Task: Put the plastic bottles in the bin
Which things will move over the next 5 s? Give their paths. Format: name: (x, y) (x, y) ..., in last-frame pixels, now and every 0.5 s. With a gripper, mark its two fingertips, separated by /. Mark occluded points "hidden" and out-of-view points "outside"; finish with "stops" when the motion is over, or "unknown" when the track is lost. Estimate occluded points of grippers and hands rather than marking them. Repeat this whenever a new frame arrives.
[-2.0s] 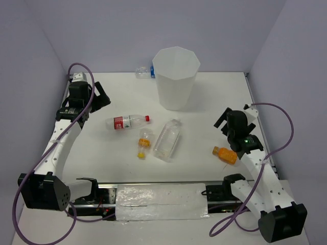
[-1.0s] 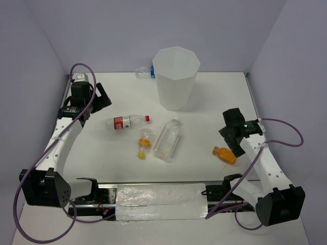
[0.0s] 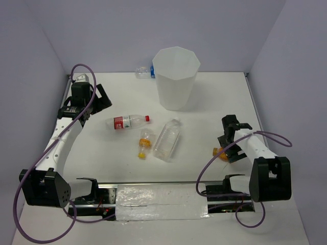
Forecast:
orange bottle: (225, 155) (226, 139) (218, 93) (191, 48) hidden hidden hidden hidden hidden hidden hidden
large clear bottle with white cap: (168, 140) (168, 140) (168, 140) (168, 140) (168, 140) (168, 140) (168, 140) (167, 140) (167, 141) (173, 126) (180, 106)
robot's left gripper: (94, 108)/(110, 101) (95, 108)/(110, 101) (95, 108)/(111, 101) (96, 111)/(111, 103) (96, 112)/(112, 104) (101, 112)/(116, 104) (120, 115)/(135, 111) (119, 114)/(135, 109) stops
robot's right gripper: (223, 147)/(230, 162) (223, 137)/(230, 150) (211, 81)/(223, 91) (176, 48)/(192, 54) (185, 54)/(205, 60) (183, 134)/(200, 137) (176, 121)/(190, 128) (174, 119)/(185, 127) (174, 121)/(181, 125) (188, 102)/(194, 107) (197, 83)/(204, 89)

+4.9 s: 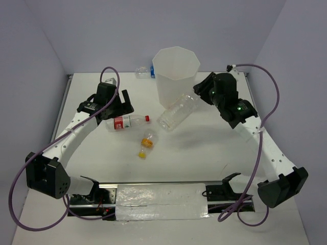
large clear bottle with white cap: (179, 112) (186, 50) (178, 61) (178, 73) (178, 82) stops
small bottle with yellow cap: (147, 143) (143, 142) (147, 143) (146, 143) (146, 140) (146, 130) (154, 65) (171, 55) (174, 77) stops
robot's left gripper: (117, 114)/(133, 109) (115, 115)/(132, 111) (122, 125)/(137, 121) (131, 135)/(146, 134) (133, 139)/(149, 140) (139, 132)/(150, 133) (148, 57)/(161, 58) (166, 45)/(181, 47) (153, 52)/(170, 51) (109, 111)/(121, 97) (113, 130)/(119, 116)
robot's right gripper: (196, 87)/(203, 92) (211, 24)/(218, 31) (197, 29)/(210, 41) (196, 33)/(214, 44) (216, 55)/(232, 65) (214, 64)/(231, 73) (229, 75)/(246, 85) (235, 100)/(250, 110) (233, 100)/(249, 110) (221, 99)/(236, 109) (219, 103)/(234, 113)

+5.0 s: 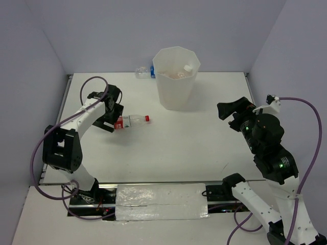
bottle with red label: (127, 122) (128, 121) (124, 112) (116, 34) (163, 45) (180, 71) (183, 75) stops
robot's left gripper: (113, 130)/(120, 116) (117, 131)/(122, 116) (115, 113)/(122, 103) (105, 33)/(115, 24) (148, 44)/(161, 36) (137, 46)/(150, 36) (118, 70)/(124, 54) (132, 81)/(133, 66) (140, 84)/(139, 70) (144, 81)/(142, 68) (143, 79)/(140, 66)
robot's right gripper: (219, 103)/(234, 113) (213, 107)/(227, 116) (212, 108)/(226, 117) (212, 107)/(225, 117) (214, 109)/(228, 118) (213, 109)/(227, 119) (211, 108)/(225, 118) (211, 107)/(226, 117) (209, 109)/(224, 118) stops

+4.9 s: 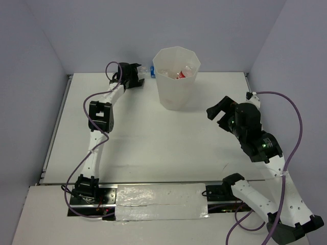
bottle with blue label: (151, 72) (151, 72) (148, 77) (138, 82) (136, 81) stops
robot's left gripper: (143, 79)/(140, 66) (142, 79)/(139, 68) (137, 81)/(137, 74) (124, 93)/(127, 80) (124, 83)/(128, 68) (122, 77)/(130, 64) (115, 71)/(131, 72) (123, 80)/(136, 88) (122, 77)/(134, 86) (114, 71)/(129, 68) (128, 93)/(133, 79)
robot's right gripper: (208, 109)/(224, 119) (208, 110)/(223, 119) (208, 110)/(223, 120) (207, 111)/(222, 121) (207, 111)/(222, 121) (206, 113)/(221, 122) (203, 113)/(218, 122) (203, 113)/(217, 122) (202, 113)/(217, 122) (199, 114)/(214, 123) (197, 114)/(212, 123)

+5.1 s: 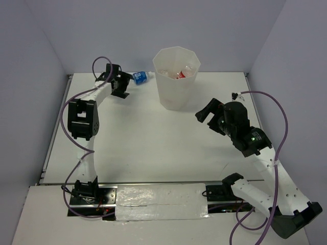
bottle with blue label: (135, 79) (135, 79) (135, 78) (135, 78) (135, 77) (136, 78) (133, 80) (111, 24) (144, 32) (161, 55) (165, 71)
robot's left gripper: (129, 94)/(133, 80) (131, 88)/(129, 74) (129, 85)/(127, 70) (128, 87)/(125, 73) (127, 85)/(125, 71) (127, 85)/(125, 73) (124, 84)/(123, 76) (100, 25)/(106, 17) (133, 17)/(146, 16) (155, 44)/(166, 44) (157, 45)/(175, 46)

